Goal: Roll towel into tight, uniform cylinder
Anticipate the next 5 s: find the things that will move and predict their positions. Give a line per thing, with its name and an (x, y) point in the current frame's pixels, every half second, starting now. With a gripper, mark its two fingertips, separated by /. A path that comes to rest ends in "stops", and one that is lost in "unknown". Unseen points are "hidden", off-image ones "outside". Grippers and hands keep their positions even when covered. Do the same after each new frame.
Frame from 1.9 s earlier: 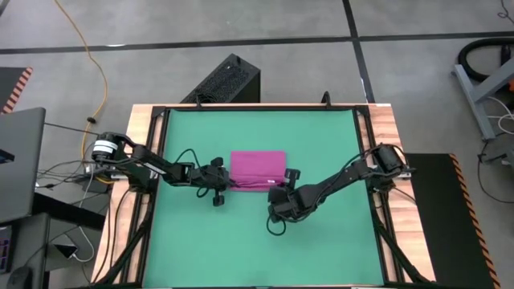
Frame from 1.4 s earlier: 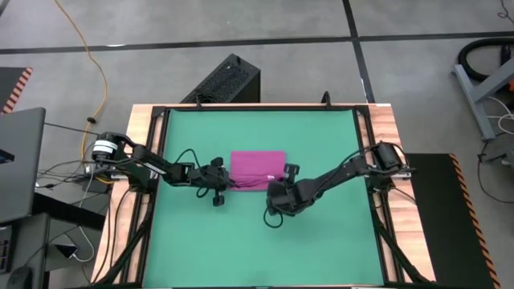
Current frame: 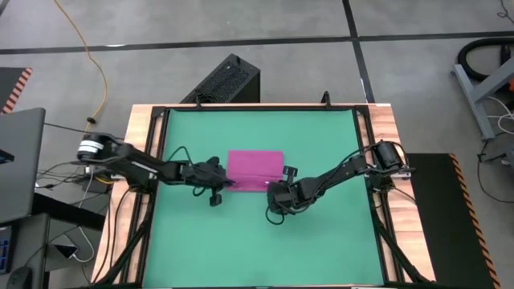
robot's left gripper: (233, 183)/(233, 183) (232, 181)/(233, 183) (226, 169)/(228, 178) (236, 185)/(236, 185) stops

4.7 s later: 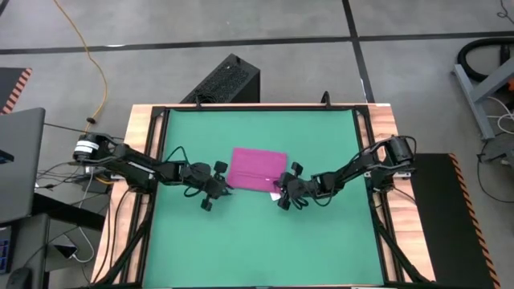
magenta towel: (257, 170) (257, 170) (257, 170) (258, 170) (258, 171) (259, 172) (260, 170) (262, 169) (264, 168) (266, 166) (270, 164)
robot's left gripper: (235, 189)/(233, 193) (235, 180)/(231, 191) (233, 176)/(230, 187) (231, 180)/(230, 185) (229, 181)/(229, 182) (237, 178)/(237, 178) (238, 169)/(238, 169) (240, 171)/(240, 171) (241, 165)/(241, 165) (246, 163)/(246, 163) (245, 162)/(245, 162)
robot's right gripper: (277, 186)/(277, 185) (277, 186)/(277, 186) (277, 187)/(277, 187) (277, 187)/(277, 187) (277, 188)/(277, 188) (277, 192)/(277, 192) (278, 193)/(278, 193) (278, 194)/(278, 194) (278, 196)/(278, 195) (279, 197)/(279, 197) (281, 190)/(281, 189)

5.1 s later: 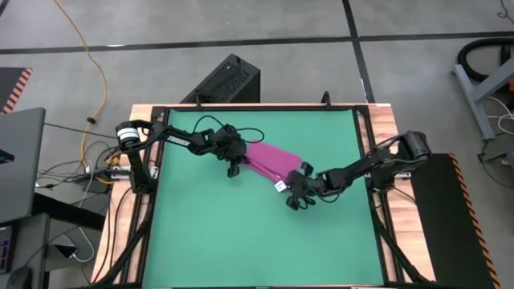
robot's left gripper: (246, 163)/(246, 163) (245, 163)/(245, 163) (245, 164)/(245, 164) (246, 164)/(246, 164) (246, 164)/(246, 164) (243, 159)/(243, 159) (242, 156)/(242, 157) (242, 153)/(242, 156) (250, 158)/(249, 163) stops
robot's right gripper: (285, 187)/(285, 186) (281, 189)/(281, 188) (278, 180)/(278, 180) (279, 177)/(279, 176) (285, 175)/(285, 175) (283, 180)/(283, 180) stops

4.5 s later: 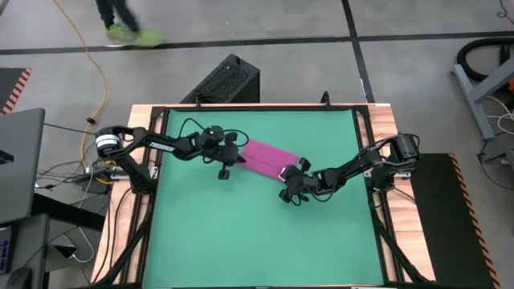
magenta towel: (267, 161) (265, 167) (264, 173) (263, 179) (261, 189) stops
robot's left gripper: (247, 160)/(247, 160) (248, 160)/(248, 160) (243, 171)/(243, 171) (238, 193)/(238, 193) (237, 202)/(237, 202) (234, 203)/(234, 203) (232, 200)/(230, 209) (236, 197)/(234, 208) (236, 193)/(235, 204) (236, 185)/(235, 192) (236, 191)/(234, 200)
robot's right gripper: (283, 181)/(284, 181) (283, 181)/(283, 181) (284, 187)/(284, 186) (284, 195)/(284, 195) (284, 205)/(284, 205) stops

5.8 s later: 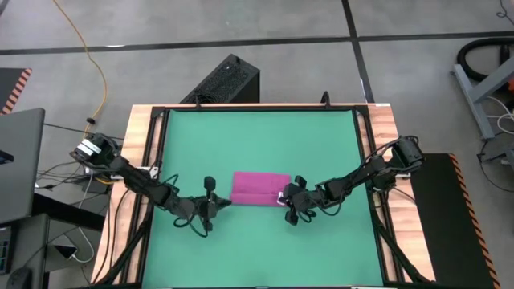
robot's left gripper: (233, 202)/(233, 202) (239, 197)/(239, 197) (240, 192)/(240, 192) (238, 193)/(238, 193) (238, 194)/(238, 194) (238, 192)/(238, 192) (238, 194)/(238, 195) (241, 193)/(237, 205) (244, 189)/(241, 201) (244, 190)/(242, 200) (241, 193)/(241, 194)
robot's right gripper: (283, 205)/(283, 205) (283, 205)/(283, 205) (283, 205)/(283, 205) (288, 199)/(288, 198) (272, 197)/(272, 197) (277, 196)/(277, 196) stops

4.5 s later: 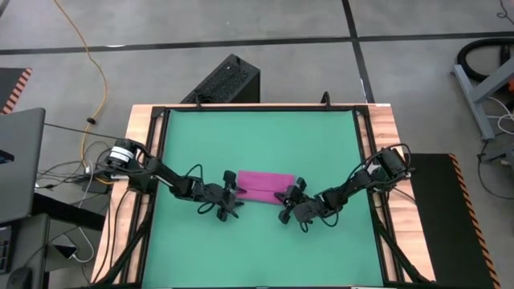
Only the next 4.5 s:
robot's left gripper: (244, 190)/(242, 200) (241, 193)/(241, 194) (241, 196)/(241, 196) (246, 187)/(246, 187) stops
robot's right gripper: (278, 197)/(278, 197) (278, 197)/(278, 197) (276, 202)/(276, 202) (276, 205)/(276, 204) (275, 206)/(275, 206) (275, 205)/(276, 205) (283, 198)/(283, 198) (284, 205)/(286, 201) (284, 209)/(289, 197) (286, 204)/(290, 193)

